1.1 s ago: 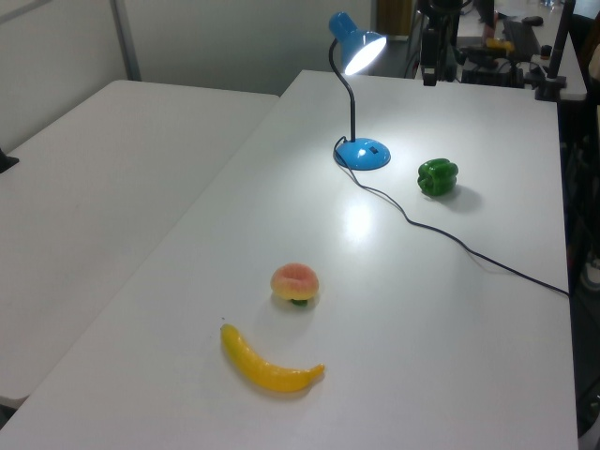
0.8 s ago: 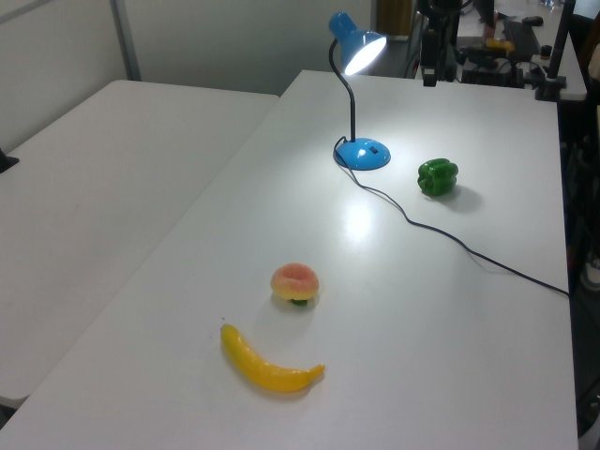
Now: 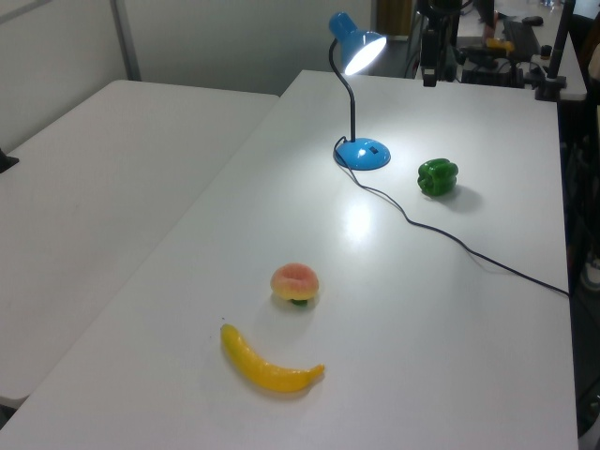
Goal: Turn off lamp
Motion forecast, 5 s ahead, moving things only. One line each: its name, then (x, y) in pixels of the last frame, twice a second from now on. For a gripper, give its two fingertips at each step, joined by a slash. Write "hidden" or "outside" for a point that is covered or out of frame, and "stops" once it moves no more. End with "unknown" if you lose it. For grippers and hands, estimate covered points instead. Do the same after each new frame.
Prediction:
gripper: (439, 66)/(429, 85) (438, 68)/(430, 86) (434, 82)/(433, 84) (433, 86)/(433, 86) (421, 109)/(421, 109) (408, 144)/(408, 144) (400, 163)/(400, 163) (388, 152)/(388, 152) (378, 147)/(378, 147) (374, 149)/(374, 150) (375, 151)/(374, 151)

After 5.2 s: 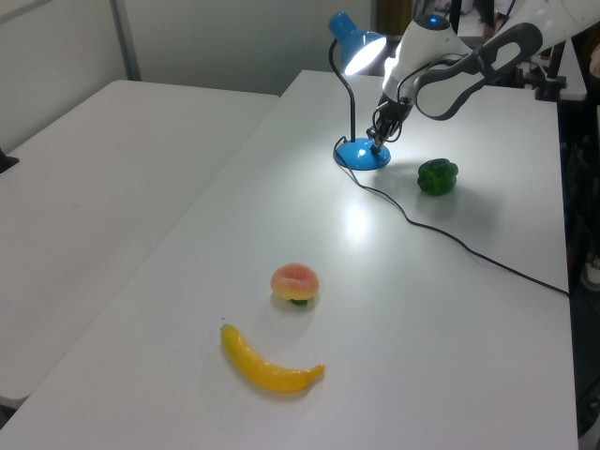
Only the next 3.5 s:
gripper: (375, 151)/(375, 151) (375, 152)/(375, 152) (382, 157)/(381, 157) (387, 154)/(387, 154) (393, 137)/(393, 137) (422, 108)/(422, 108) (431, 91)/(427, 99) (439, 52)/(429, 72)

